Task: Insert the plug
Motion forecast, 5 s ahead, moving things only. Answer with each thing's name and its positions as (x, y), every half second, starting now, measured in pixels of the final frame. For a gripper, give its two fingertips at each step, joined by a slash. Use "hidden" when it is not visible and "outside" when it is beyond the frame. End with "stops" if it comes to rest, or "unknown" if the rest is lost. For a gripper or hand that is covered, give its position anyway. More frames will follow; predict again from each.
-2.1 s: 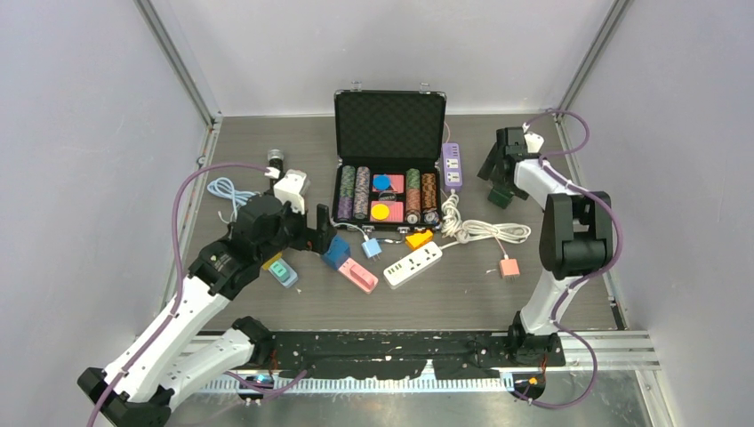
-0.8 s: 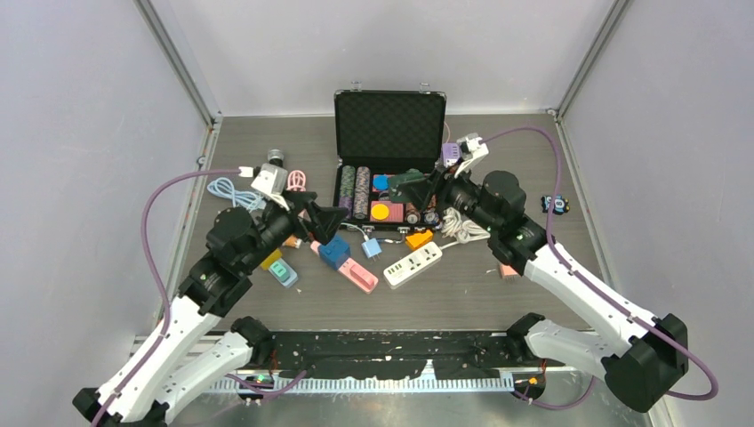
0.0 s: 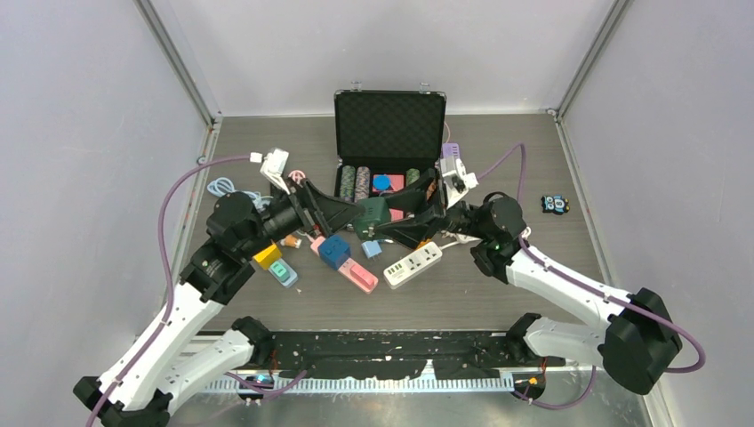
dark green cube adapter: (371, 215) (367, 208) (364, 203) (363, 213) (356, 235) (348, 244) (344, 248) stops
robot's left gripper: (346, 202)/(364, 205) (366, 216)/(368, 204) (365, 211)/(364, 201) (359, 213)/(364, 215) (350, 229)/(355, 249) (347, 231)/(350, 257) (347, 240)/(348, 267) (342, 234)/(346, 273) (343, 233)/(347, 272) (347, 242)/(348, 266) (348, 244)/(349, 267)
robot's right gripper: (375, 226)/(376, 201) (367, 223)/(370, 193) (365, 218)/(371, 187) (366, 225)/(373, 186) (371, 240)/(375, 205) (361, 266)/(361, 227) (350, 262)/(348, 236) (351, 265)/(349, 238) (357, 267)/(352, 238) (356, 266)/(352, 238) (352, 272)/(348, 239)

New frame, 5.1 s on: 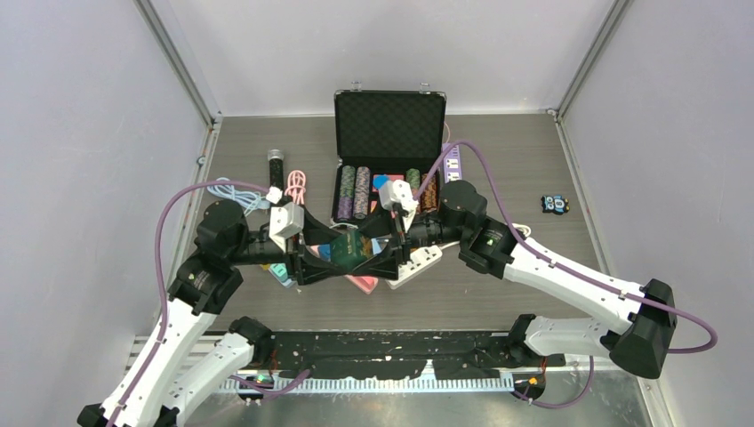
dark green cube adapter: (350, 250) (351, 242) (408, 245) (413, 251) (413, 251) (412, 252) (409, 251) hidden (408, 257) stops
robot's left gripper: (348, 244)/(349, 267) (340, 226)/(350, 266) (304, 209)/(334, 230) (301, 206)/(333, 225) (300, 205)/(332, 224) (301, 206)/(333, 225) (301, 206)/(333, 225) (302, 207)/(333, 226) (301, 207)/(332, 226) stops
robot's right gripper: (352, 272)/(348, 240) (350, 256)/(353, 231) (397, 251)/(417, 238) (408, 260)/(428, 250) (406, 262)/(426, 252) (406, 265)/(426, 255) (402, 263)/(422, 253) (399, 261)/(421, 255) (398, 263)/(430, 254) (395, 263)/(425, 252) (401, 267)/(422, 259)

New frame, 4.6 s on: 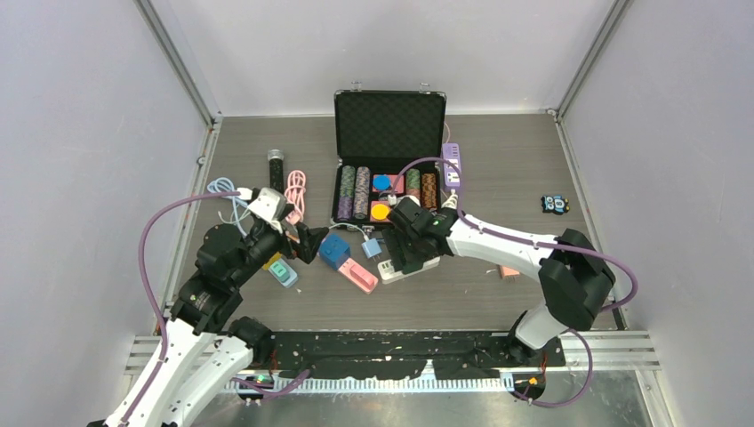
robot's right gripper: (398, 266)/(424, 256) (401, 268)/(422, 260) (400, 270)/(422, 263) (395, 263)/(418, 258) (395, 254)/(425, 245) (397, 262)/(418, 255) (397, 265)/(418, 257) (397, 264)/(419, 259) (394, 260)/(427, 252) (436, 198)/(461, 200) (446, 179)/(466, 180)

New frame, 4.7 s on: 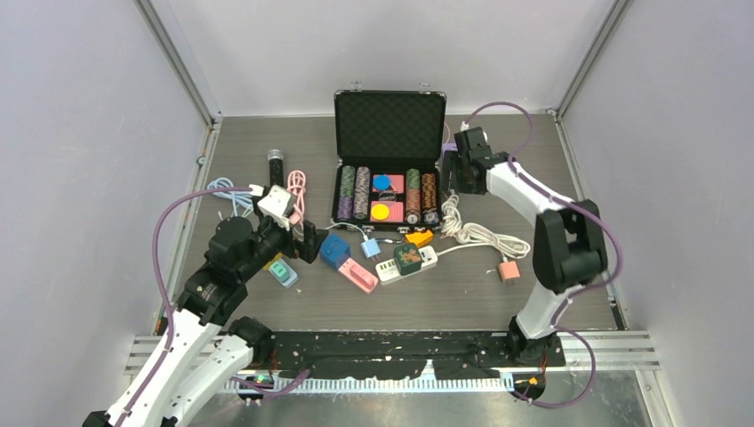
purple power strip: (451, 166) (460, 176) (469, 185) (478, 194) (481, 194) (483, 194) stops
pink charger plug: (509, 270) (509, 271) (508, 272) (508, 274) (508, 274) (508, 274) (508, 274) (508, 274) (498, 268) (473, 255) (467, 253)
robot's left gripper: (295, 211)/(328, 230) (298, 212)/(330, 230) (298, 213)/(330, 230) (297, 213)/(329, 231) (301, 214)/(332, 233) (351, 223)/(373, 249) (449, 222)/(461, 241) (470, 239)/(476, 249) (469, 251)/(469, 251) (472, 228)/(473, 228) (466, 229)/(467, 230)
robot's right gripper: (444, 188)/(467, 190) (443, 171)/(464, 171) (446, 178)/(463, 178) (469, 204)/(487, 205) (478, 185)/(510, 191) (488, 227)/(512, 238) (503, 232)/(523, 242) (510, 229)/(532, 241) (510, 229)/(532, 241) (486, 237)/(504, 244) (459, 242)/(481, 247)

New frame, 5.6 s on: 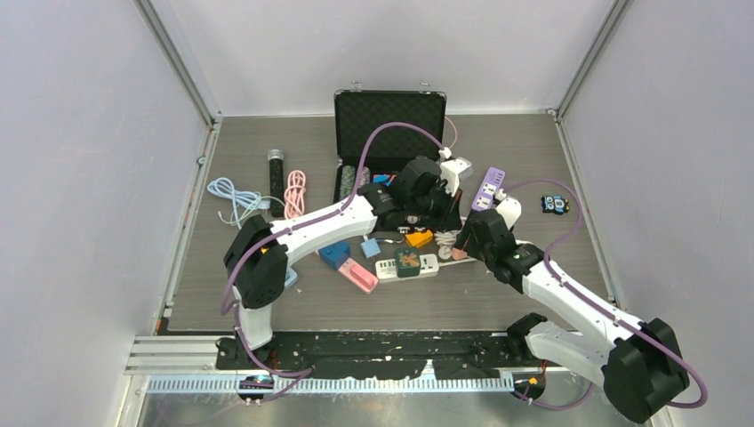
robot's left gripper: (462, 226)/(462, 227) (460, 227)/(461, 227) (457, 225)/(458, 226) (453, 228)/(454, 228) (450, 227)/(451, 227) (451, 226)/(452, 227) (437, 217)/(453, 226) (411, 207)/(438, 221) (385, 205)/(412, 220) (381, 210)/(408, 224) (380, 210)/(407, 224)
robot's right gripper: (459, 237)/(480, 245) (458, 239)/(474, 246) (451, 238)/(473, 245) (448, 239)/(474, 244) (446, 235)/(470, 238) (452, 233)/(465, 234) (463, 211)/(475, 213) (487, 181)/(498, 186) stops

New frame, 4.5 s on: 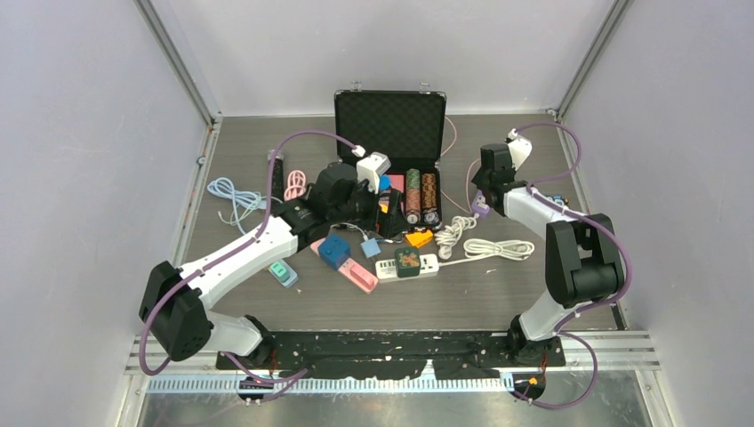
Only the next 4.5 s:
robot's left gripper: (381, 210)/(408, 224) (380, 210)/(407, 224) (377, 211)/(405, 224) (374, 209)/(402, 223) (358, 208)/(387, 222) (332, 212)/(364, 221) (312, 206)/(344, 209) (309, 206)/(342, 208) stops
robot's right gripper: (484, 176)/(493, 181) (484, 178)/(494, 183) (483, 180)/(492, 186) (481, 179)/(500, 191) (493, 171)/(516, 186) (476, 179)/(498, 184) (366, 219)/(385, 209) (355, 247)/(375, 235) (366, 247)/(380, 240) (367, 228)/(381, 221)

